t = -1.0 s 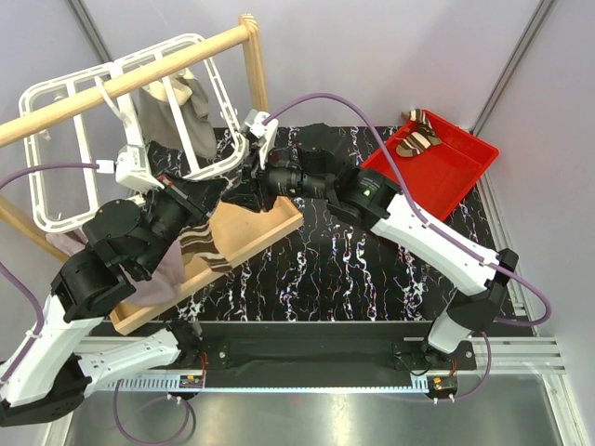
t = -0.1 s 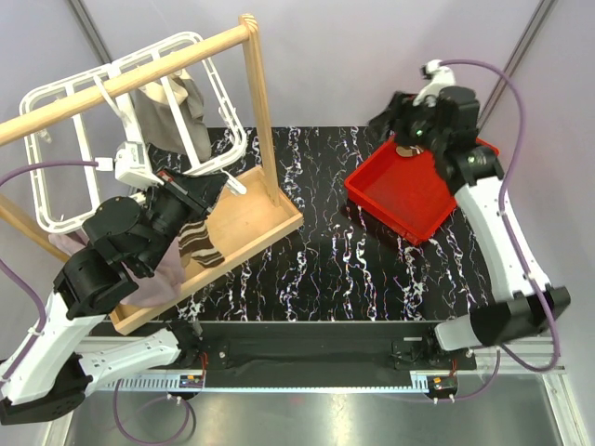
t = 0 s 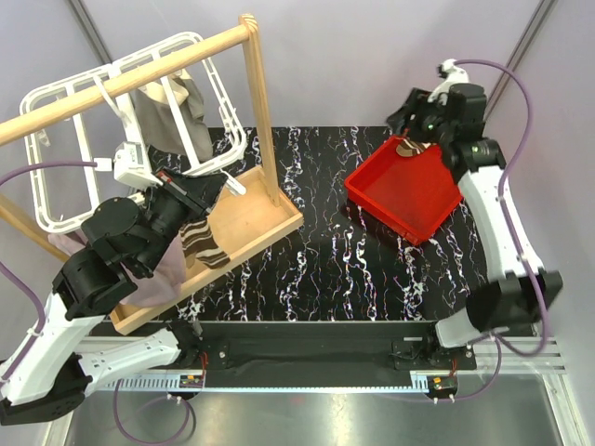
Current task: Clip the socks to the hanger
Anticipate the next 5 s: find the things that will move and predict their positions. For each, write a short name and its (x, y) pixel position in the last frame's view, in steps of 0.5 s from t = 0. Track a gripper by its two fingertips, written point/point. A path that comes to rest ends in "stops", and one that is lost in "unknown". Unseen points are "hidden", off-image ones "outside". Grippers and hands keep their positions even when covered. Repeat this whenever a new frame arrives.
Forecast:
brown striped sock: (417, 136) (417, 136) (417, 136) (417, 135) (416, 135) (415, 142) (418, 167) (415, 194) (415, 196) (414, 197) (410, 193)
robot's right gripper: (387, 120)/(406, 125) (413, 147)/(426, 160) (423, 119)/(425, 137) (429, 112)/(425, 129) (426, 107)/(424, 114) (417, 127)/(417, 127) (421, 138)/(425, 148) (413, 184)/(426, 194) (414, 191)/(427, 195) (401, 206)/(409, 208) (400, 196)/(400, 196)

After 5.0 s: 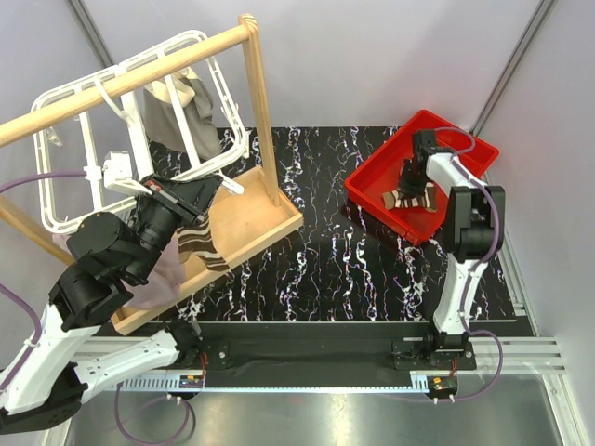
brown striped sock: (411, 195) (390, 164) (331, 192) (271, 205) (264, 200) (272, 199) (270, 201) (269, 203) (264, 212) (263, 206) (257, 213)
robot's right gripper: (400, 198)/(400, 198) (394, 158)/(394, 158) (328, 183)/(328, 183) (274, 181)/(274, 181) (267, 180)/(267, 180) (269, 178)/(269, 178) (267, 181)/(267, 181) (267, 183)/(267, 183) (259, 190)/(259, 190) (256, 185)/(256, 185) (250, 183)/(249, 183)

